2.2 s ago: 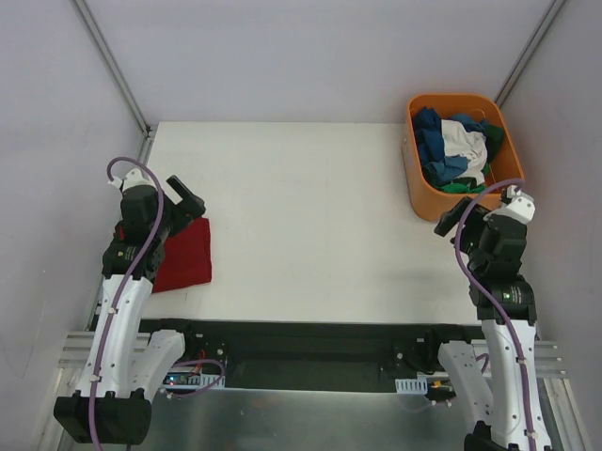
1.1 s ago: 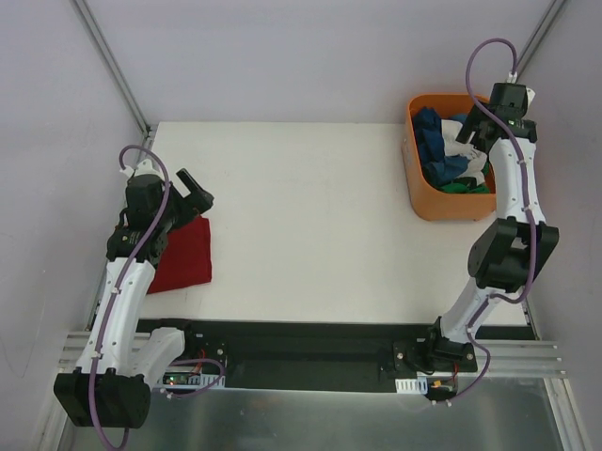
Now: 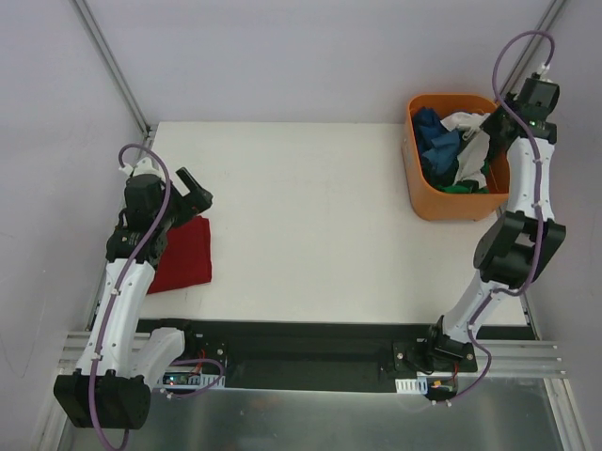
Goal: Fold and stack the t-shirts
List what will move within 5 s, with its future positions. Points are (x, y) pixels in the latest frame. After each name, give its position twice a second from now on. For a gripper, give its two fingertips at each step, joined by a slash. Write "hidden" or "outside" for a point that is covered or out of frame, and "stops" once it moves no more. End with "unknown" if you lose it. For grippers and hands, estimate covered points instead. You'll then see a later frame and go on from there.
white t-shirt with green sleeves: (469, 148) (524, 126) (471, 118) (380, 148) (356, 236) (360, 255) (365, 254) (365, 254) (349, 253) (319, 252) (309, 250)
robot's left gripper: (181, 210)/(209, 193) (178, 208)/(207, 191) (182, 207)/(211, 192) (187, 209)/(214, 195) (188, 212)/(215, 199) (213, 224)/(236, 210) (277, 260)/(305, 252) (315, 266)/(332, 263) (308, 263)/(309, 263) (282, 243)/(282, 243) (273, 242)/(274, 242)
robot's right gripper: (485, 126)/(485, 126) outside outside (406, 61)/(406, 61) (389, 193)/(390, 193) (388, 212)/(422, 216) (419, 223)/(456, 232) (428, 234)/(466, 243) (412, 237)/(449, 241) (353, 246)/(384, 240) (346, 239)/(353, 238)

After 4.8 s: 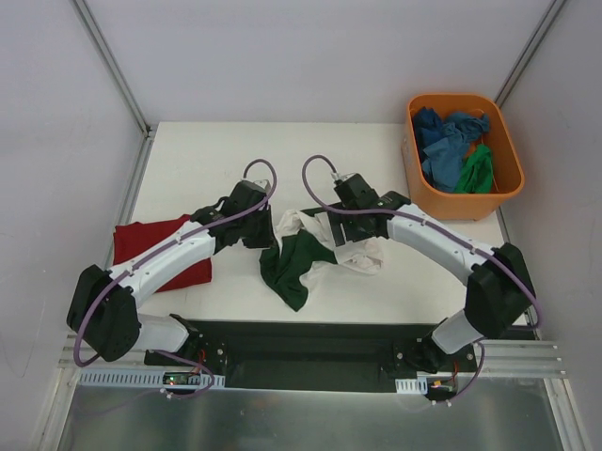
white t-shirt with green sleeves: (312, 252) (303, 247) (296, 197) (284, 232) (296, 249) (303, 243) (303, 243) (303, 243) (304, 243) (311, 238) (317, 235)
robot's left gripper: (276, 243)/(276, 243) (266, 231)/(267, 231) (208, 164)/(209, 164) (164, 169)/(164, 169) (209, 195)/(242, 185) (223, 236)/(253, 225) (227, 271)/(255, 258) (227, 277)/(256, 264) (228, 279)/(256, 266) (227, 280)/(256, 267) (229, 290)/(258, 278)
robot's right gripper: (339, 240)/(365, 233) (355, 229)/(356, 229) (402, 175)/(402, 175) (419, 190)/(419, 190) (397, 219)/(431, 225) (367, 250)/(399, 249) (355, 268)/(368, 266) (351, 263)/(361, 262) (360, 262)/(361, 262) (370, 179)/(370, 179) (381, 146)/(381, 146)

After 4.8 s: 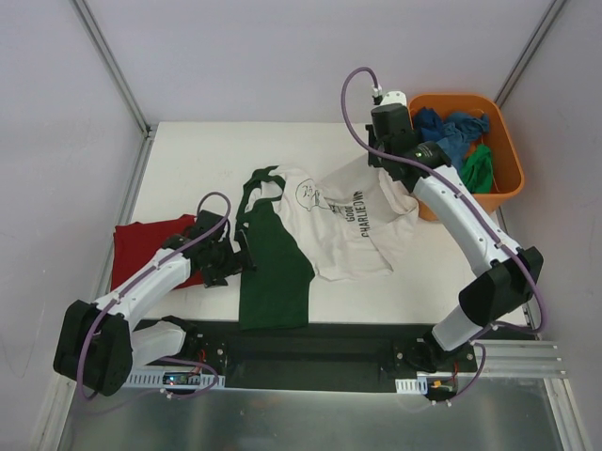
robot's left gripper: (228, 282)/(257, 269) (231, 295)/(260, 283) (238, 307)/(265, 294) (247, 299)/(261, 293) (255, 295)/(256, 295) (253, 295)/(254, 295) (253, 296)/(253, 296) (253, 296)/(253, 296) (252, 288)/(253, 288) (247, 283)/(248, 283) (245, 285)/(246, 284)
robot's right gripper: (379, 152)/(379, 152) (382, 120)/(384, 120) (361, 158)/(394, 155) (365, 231)/(396, 229) (364, 237)/(394, 234) (367, 231)/(381, 229) (374, 232)/(384, 231) (381, 234)/(382, 234) (388, 226)/(389, 226) (389, 246)/(391, 246) (387, 251)/(392, 251)

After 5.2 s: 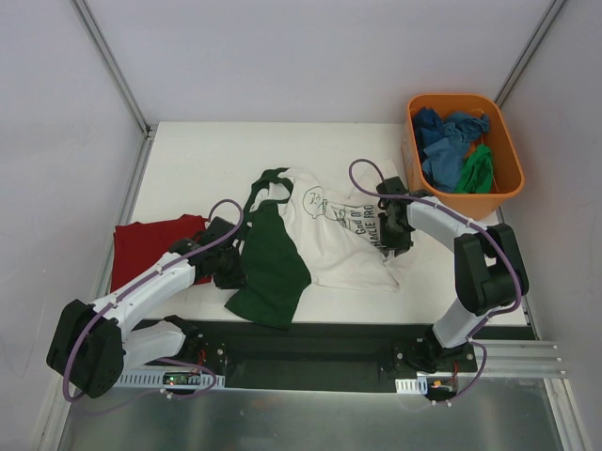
white t-shirt with green sleeves: (320, 241) (320, 241) (320, 238) (310, 242) (302, 246) (308, 246) (317, 249) (318, 250) (301, 251) (279, 263) (303, 207)
robot's left gripper: (245, 285)/(245, 285) (244, 284)/(245, 284) (248, 264)/(249, 264) (203, 181)/(203, 181) (100, 155)/(100, 156) (210, 89)/(211, 89) (244, 149)/(245, 149) (238, 173)/(238, 173) (160, 124)/(161, 124) (50, 190)/(51, 191) (199, 40)/(200, 40)
robot's right gripper: (387, 254)/(394, 254) (393, 252)/(396, 252) (408, 240)/(408, 240) (473, 188)/(473, 188) (541, 186)/(541, 186) (443, 163)/(443, 163) (415, 190)/(415, 190) (421, 188)/(421, 188) (488, 142)/(489, 142) (555, 204)/(555, 204) (454, 96)/(454, 96)

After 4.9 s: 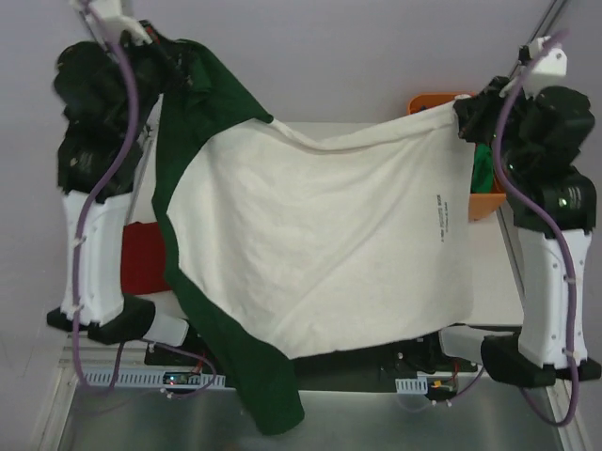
white t-shirt with green sleeves: (299, 228) (324, 69) (297, 183) (298, 215) (299, 227) (301, 229) (301, 218) (302, 213) stops
robot's left gripper: (185, 43)/(186, 42) outside (215, 212)/(215, 212) (229, 272)/(229, 272) (201, 284)/(201, 284) (207, 277)/(207, 277) (218, 235)/(218, 235) (223, 203)/(224, 202) (211, 210)/(237, 191) (205, 247)/(232, 228) (208, 258)/(233, 238)
robot's right gripper: (462, 103)/(462, 103) (500, 29)/(500, 29) (402, 208)/(403, 208) (406, 269)/(406, 269) (415, 287)/(416, 287) (414, 288)/(415, 289) (413, 248)/(414, 248) (414, 226)/(421, 228) (397, 233)/(427, 243) (406, 254)/(435, 267) (411, 265)/(422, 270)

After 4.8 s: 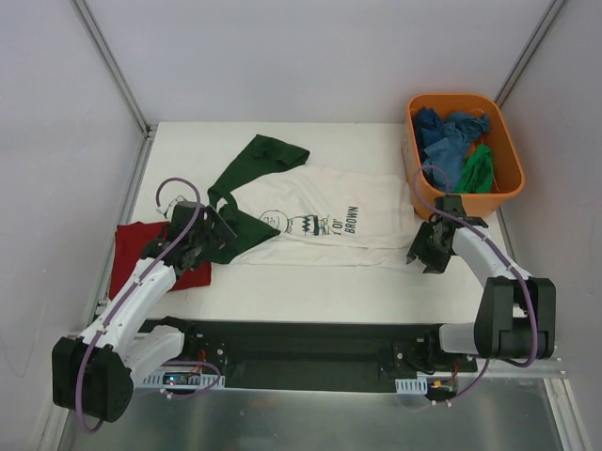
white t-shirt with green sleeves: (303, 212) (303, 212) (303, 212) (307, 214) (318, 220) (323, 223) (323, 223) (321, 229) (321, 237) stops
robot's left gripper: (207, 254)/(233, 234) (207, 259)/(233, 239) (207, 260)/(233, 239) (207, 260)/(232, 240) (205, 261)/(231, 240) (215, 270)/(230, 258) (220, 266)/(221, 265) (209, 267)/(209, 267) (209, 280)/(216, 274) (213, 274)/(240, 253) (221, 272)/(249, 254)
robot's right gripper: (409, 262)/(423, 270) (428, 273)/(428, 273) (420, 263)/(428, 269) (415, 270)/(416, 270) (438, 282)/(439, 282) (438, 281)/(439, 281) (438, 281)/(438, 281) (442, 284)/(442, 284) (438, 291)/(448, 296) (417, 264)/(446, 281) (404, 260)/(431, 277)

